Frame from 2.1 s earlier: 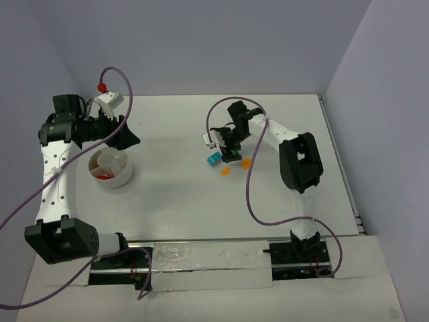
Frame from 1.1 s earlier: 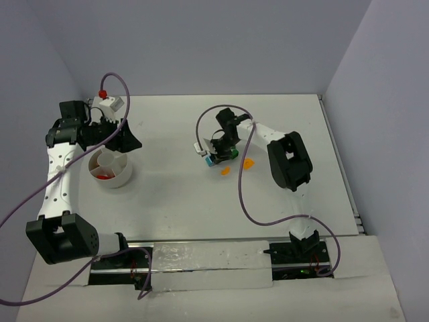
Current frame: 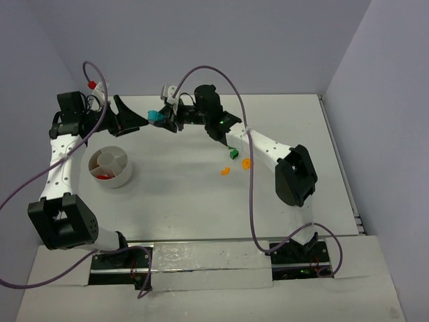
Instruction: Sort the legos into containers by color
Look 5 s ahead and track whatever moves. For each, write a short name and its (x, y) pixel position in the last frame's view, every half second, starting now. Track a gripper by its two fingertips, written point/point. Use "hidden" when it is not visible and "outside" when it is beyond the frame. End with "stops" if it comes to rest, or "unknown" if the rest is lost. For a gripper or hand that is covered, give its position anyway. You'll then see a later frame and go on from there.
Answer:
teal lego brick: (156, 117) (153, 119) (152, 120) (140, 121) (117, 128) (104, 137) (105, 143) (109, 148) (113, 151) (117, 155) (117, 155)
robot's left gripper: (139, 127)/(147, 121) (142, 126)/(150, 121) (147, 125)/(153, 121) (147, 125)/(151, 122) (109, 126)/(117, 124) (100, 137)/(109, 134) (103, 143)/(112, 140) (106, 148)/(115, 145) (104, 147)/(117, 142) (92, 107)/(114, 107) (91, 106)/(116, 108)
robot's right gripper: (154, 124)/(156, 115) (147, 129)/(149, 120) (145, 129)/(147, 120) (144, 134)/(149, 114) (168, 137)/(176, 116) (182, 132)/(192, 112) (190, 127)/(201, 109) (192, 127)/(203, 109) (194, 127)/(205, 109) (213, 124)/(228, 111) (228, 145)/(244, 136)

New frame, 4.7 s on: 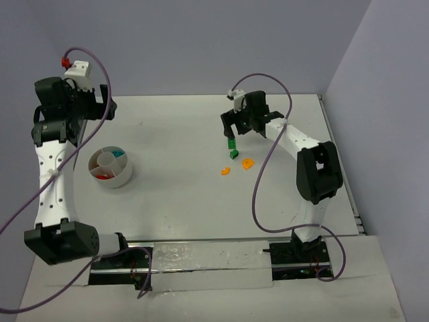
long green lego brick: (231, 142) (231, 142) (231, 142) (229, 143) (194, 108) (165, 115) (162, 121) (160, 120) (139, 142) (125, 156) (119, 159)
robot's left gripper: (90, 101)/(115, 104) (90, 107)/(115, 109) (85, 111)/(111, 112) (93, 110)/(117, 111) (130, 108)/(144, 111) (147, 111)/(158, 110) (153, 114)/(160, 113) (158, 115)/(159, 114) (138, 134)/(140, 135) (124, 151)/(127, 151) (118, 154)/(121, 154)
robot's right gripper: (224, 134)/(240, 124) (227, 143)/(242, 136) (229, 145)/(240, 141) (229, 146)/(235, 144) (194, 113)/(197, 109) (165, 121)/(167, 115) (162, 125)/(165, 118) (160, 126)/(164, 116) (174, 129)/(185, 110) (190, 122)/(204, 107) (192, 123)/(206, 110)

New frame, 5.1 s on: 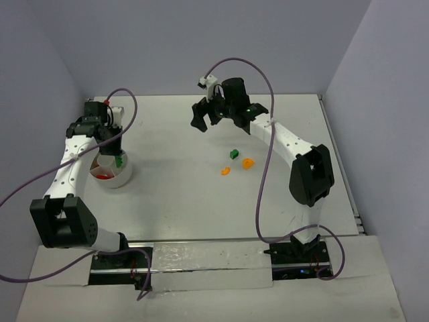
small green lego brick: (234, 154) (234, 154) (234, 154) (234, 154) (234, 154) hidden (186, 109) (180, 123) (178, 127) stops
robot's left gripper: (118, 154)/(121, 154) (111, 154)/(125, 155) (113, 140)/(129, 142) (113, 137)/(129, 139) (113, 137)/(129, 139) (123, 137)/(139, 138) (144, 124)/(157, 134) (170, 118)/(179, 133) (171, 120)/(179, 134) (173, 123)/(180, 135) (176, 123)/(180, 129)
robot's right gripper: (192, 123)/(206, 110) (193, 123)/(207, 109) (214, 140)/(228, 127) (226, 158)/(239, 147) (231, 157)/(238, 152) (220, 151)/(225, 147) (186, 107)/(186, 108) (180, 124)/(178, 126) (178, 127)/(177, 129) stops

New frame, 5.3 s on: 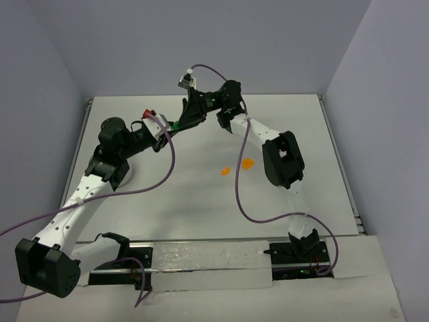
small green lego brick: (175, 125) (156, 133) hidden (119, 163) (118, 163) (120, 165) stops
robot's left gripper: (175, 123)/(178, 129) (151, 132)/(156, 137) (127, 152)/(133, 155) (119, 158)/(125, 160) (117, 158)/(123, 160) (115, 158)/(125, 162) (116, 146)/(128, 151) (114, 143)/(131, 150) (114, 142)/(130, 149) (116, 142)/(132, 149) (138, 133)/(153, 135)
robot's right gripper: (177, 126)/(174, 131) (195, 111)/(192, 118) (200, 110)/(211, 109) (212, 125)/(226, 118) (218, 130)/(231, 120) (237, 155)/(249, 143) (243, 159)/(255, 148) (243, 170)/(255, 159) (243, 172)/(254, 162) (244, 170)/(252, 163) (228, 153)/(235, 145)

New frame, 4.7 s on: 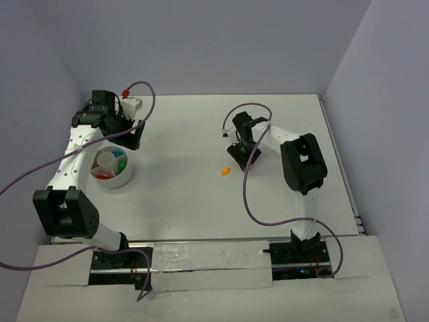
rounded orange lego piece: (247, 164) hidden (185, 132) (178, 134) (176, 135) (161, 130) (129, 137) (113, 149) (107, 155) (107, 158) (107, 161)
robot's left gripper: (120, 139)/(138, 146) (149, 133)/(160, 132) (163, 128)/(171, 124) (171, 128)/(176, 126) (177, 129)/(177, 129) (164, 125)/(164, 125) (112, 129)/(112, 129) (105, 145)/(105, 145) (104, 148)/(104, 148) (105, 152)/(105, 152) (100, 153)/(109, 154)
robot's right gripper: (244, 170)/(251, 163) (214, 142)/(220, 134) (183, 137)/(188, 127) (177, 142)/(182, 132) (177, 142)/(182, 132) (178, 147)/(188, 129) (205, 144)/(217, 131) (207, 144)/(220, 131) stops

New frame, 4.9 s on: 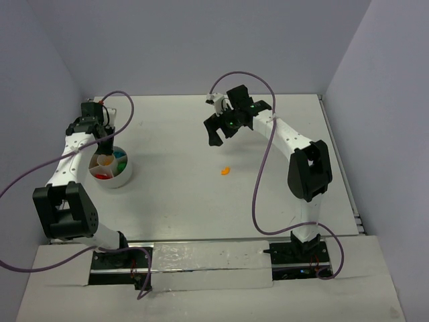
small curved orange lego piece: (225, 171) (225, 171) (225, 171) (225, 171) hidden hidden (237, 173) (236, 172) hidden (233, 169) (223, 163)
robot's left gripper: (101, 153)/(108, 154) (99, 134)/(112, 136) (110, 123)/(123, 126) (115, 127)/(128, 130) (115, 128)/(128, 131) (115, 128)/(128, 130) (115, 128)/(128, 130) (115, 129)/(128, 131) (115, 129)/(129, 131) (116, 129)/(129, 131) (132, 135)/(143, 134)
robot's right gripper: (210, 144)/(223, 132) (212, 145)/(224, 133) (232, 171)/(236, 157) (229, 175)/(227, 160) (231, 179)/(226, 168) (233, 179)/(227, 169) (233, 180)/(227, 168) (236, 176)/(233, 163) (236, 177)/(235, 166) (234, 172)/(234, 169) (222, 163)/(222, 160)

